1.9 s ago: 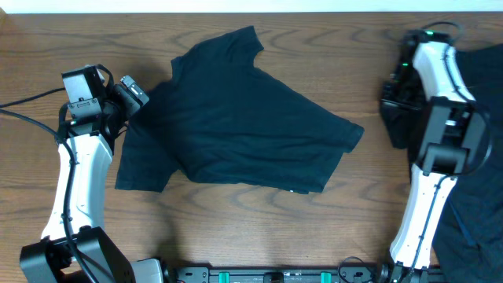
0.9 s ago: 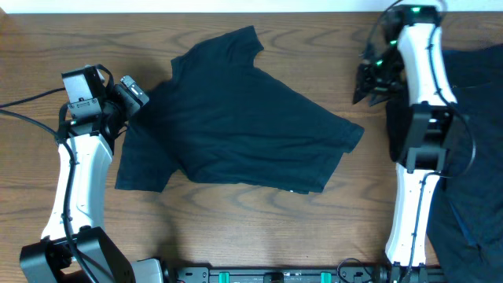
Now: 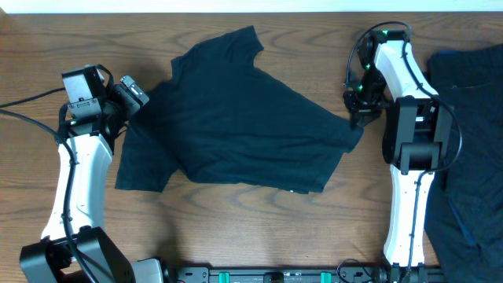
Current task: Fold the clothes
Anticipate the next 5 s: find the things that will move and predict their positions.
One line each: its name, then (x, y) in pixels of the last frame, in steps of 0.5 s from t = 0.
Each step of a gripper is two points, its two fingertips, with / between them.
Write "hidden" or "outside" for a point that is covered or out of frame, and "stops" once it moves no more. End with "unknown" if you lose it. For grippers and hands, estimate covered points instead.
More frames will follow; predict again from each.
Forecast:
dark teal t-shirt: (228, 126) (229, 123) (248, 110) (253, 107) (254, 105) (255, 105) (255, 105) (255, 105) (255, 105) (255, 105) (259, 110)
robot's right gripper: (357, 127)/(358, 127) (359, 107)/(359, 107) (369, 69)/(369, 69) (365, 56)/(375, 56) (388, 53)/(395, 54) (388, 96)/(388, 96) (351, 142)/(355, 142) (350, 144)/(361, 147) (349, 138)/(361, 142) (348, 139)/(358, 143) (353, 138)/(354, 138)

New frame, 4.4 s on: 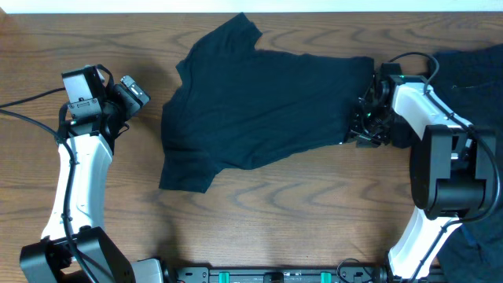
dark teal t-shirt: (255, 105) (258, 109) (262, 114) (266, 119) (266, 119) (266, 119) (266, 119) (263, 118) (259, 116) (253, 115) (253, 115)
robot's left gripper: (110, 113)/(139, 89) (110, 113)/(139, 89) (110, 113)/(139, 89) (110, 113)/(139, 89) (110, 112)/(139, 88) (163, 87)/(164, 86) (202, 98)/(203, 98) (201, 98)/(202, 98) (170, 96)/(171, 96) (165, 95)/(165, 94) (163, 86)/(166, 85)
robot's right gripper: (348, 140)/(358, 144) (351, 136)/(356, 138) (366, 162)/(366, 162) (374, 172)/(374, 172) (373, 171)/(373, 171) (372, 169)/(372, 169) (372, 169)/(372, 169) (372, 169)/(372, 169) (370, 168)/(371, 169) (367, 167)/(374, 170) (363, 159)/(366, 160)

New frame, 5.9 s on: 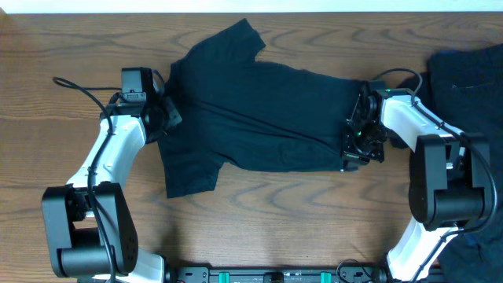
dark teal t-shirt: (253, 115) (254, 116) (255, 119) (255, 119) (255, 119) (266, 112) (270, 110) stops
robot's left gripper: (171, 121)/(173, 120) (173, 140)/(175, 139) (174, 144)/(176, 143) (176, 150)/(178, 149) (177, 151)/(179, 150) (172, 153)/(175, 153) (172, 156)/(175, 155) (170, 154)/(175, 152) stops
robot's right gripper: (346, 164)/(346, 164) (341, 180)/(342, 180) (336, 175)/(338, 176) (367, 97)/(367, 97) (364, 94)/(364, 94) (370, 67)/(370, 67) (364, 67)/(385, 69) (383, 71)/(410, 79) (357, 148)/(380, 156) (349, 178)/(367, 186) (352, 178)/(369, 187)

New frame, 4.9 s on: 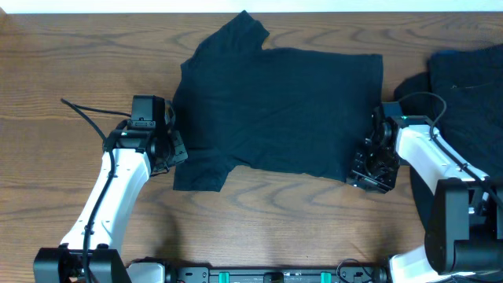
robot's right gripper: (349, 181)/(367, 189) (357, 174)/(373, 183) (357, 172)/(369, 180) (357, 173)/(369, 180) (356, 173)/(373, 183) (358, 171)/(376, 181) (358, 175)/(376, 185) (363, 174)/(372, 179) (367, 175)/(367, 175) (359, 184)/(372, 192) (356, 180)/(370, 188)

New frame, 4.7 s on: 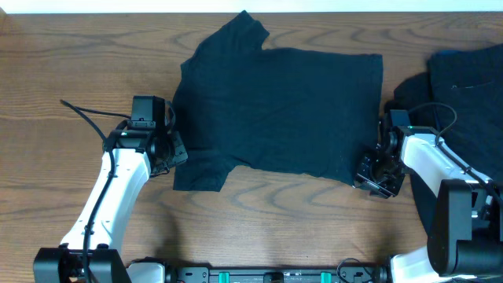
dark teal t-shirt: (270, 110) (270, 110) (270, 110) (270, 110) (270, 110) (270, 110) (270, 110) (270, 110) (267, 117) (261, 129) (260, 125)
robot's left gripper: (167, 157)/(180, 153) (167, 157)/(180, 153) (167, 157)/(180, 153) (167, 157)/(180, 153) (166, 163)/(188, 155) (170, 179)/(191, 171) (173, 183)/(189, 177) (180, 182)/(181, 181) (175, 192)/(176, 192) (169, 211)/(170, 211) (167, 190)/(168, 190)
robot's right gripper: (358, 185)/(371, 193) (352, 176)/(371, 188) (354, 173)/(369, 184) (362, 175)/(363, 175) (362, 175)/(362, 175) (362, 175)/(362, 175) (362, 174)/(362, 174) (362, 174)/(362, 174) (362, 181)/(362, 181) (368, 181)/(368, 181) (369, 158)/(369, 158)

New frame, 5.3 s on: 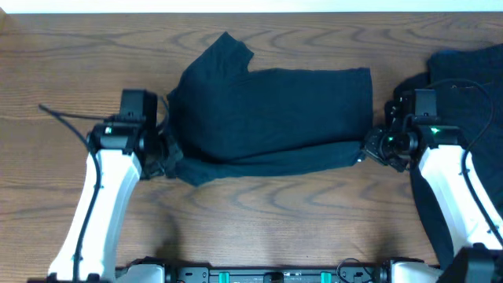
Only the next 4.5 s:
dark teal t-shirt: (260, 117) (260, 110) (262, 108) (264, 106) stops
robot's left gripper: (169, 159)/(170, 158) (172, 118)/(173, 118) (190, 105)/(191, 105) (188, 100)/(189, 100) (186, 106)/(187, 106) (183, 102)/(190, 100) (181, 96)/(191, 93) (185, 112)/(186, 111) (193, 131)/(194, 131) (194, 134)/(195, 133)
robot's right gripper: (367, 147)/(367, 147) (362, 130)/(362, 130) (360, 133)/(360, 133) (365, 128)/(365, 128) (368, 127)/(368, 127) (366, 111)/(373, 118) (361, 101)/(371, 107) (321, 96)/(329, 94) (262, 128)/(267, 121) (254, 134)/(261, 123)

